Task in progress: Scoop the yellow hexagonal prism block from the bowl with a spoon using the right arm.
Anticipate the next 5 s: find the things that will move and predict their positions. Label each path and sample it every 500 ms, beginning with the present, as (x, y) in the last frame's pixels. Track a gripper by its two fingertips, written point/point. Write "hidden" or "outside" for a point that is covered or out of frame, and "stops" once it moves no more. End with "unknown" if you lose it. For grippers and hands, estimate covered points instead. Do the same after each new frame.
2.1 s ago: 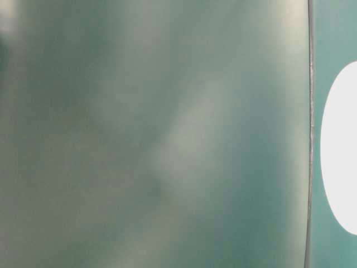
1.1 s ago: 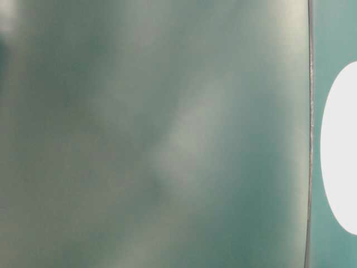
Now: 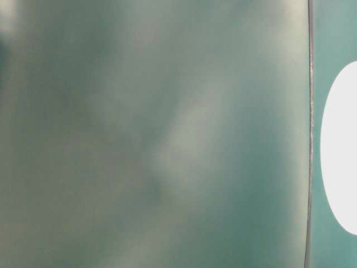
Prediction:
red plastic spoon: hidden hidden hidden hidden hidden hidden hidden hidden hidden (310, 42) (317, 54)
robot's right gripper: outside outside outside outside outside outside outside outside outside outside/(277, 7) (299, 45)/(296, 50)

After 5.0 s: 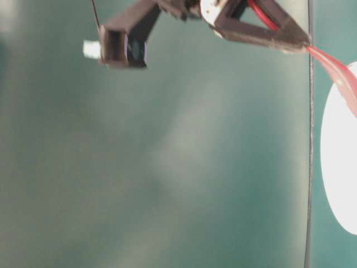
red plastic spoon: (317, 55) (321, 72) (327, 71) (331, 83) (327, 100) (324, 116) (322, 131) (320, 140) (319, 143) (305, 136) (274, 115)
yellow hexagonal prism block: hidden hidden hidden hidden hidden hidden hidden (353, 207) (350, 204) (328, 189) (283, 168)
robot's right gripper: (300, 46)/(297, 51) (316, 74)/(310, 77) (343, 69)/(334, 72) (343, 94)/(334, 94) (332, 112)/(323, 110) (323, 125)/(315, 122) (315, 135)/(307, 130) (309, 142)/(301, 136) (305, 146)/(298, 140) (308, 136)/(300, 131) (273, 102)/(268, 100)

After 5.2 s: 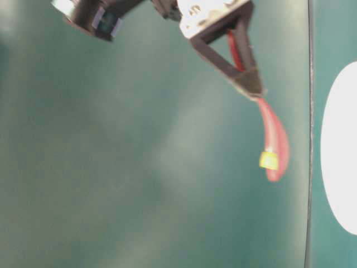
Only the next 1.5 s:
red plastic spoon: (264, 108) (237, 105) (209, 101) (182, 97)
yellow hexagonal prism block: (269, 161) (239, 156) (210, 151) (180, 146)
robot's right gripper: (252, 93)/(249, 92) (196, 81)/(200, 83) (187, 80)/(192, 82) (164, 78)/(171, 80)

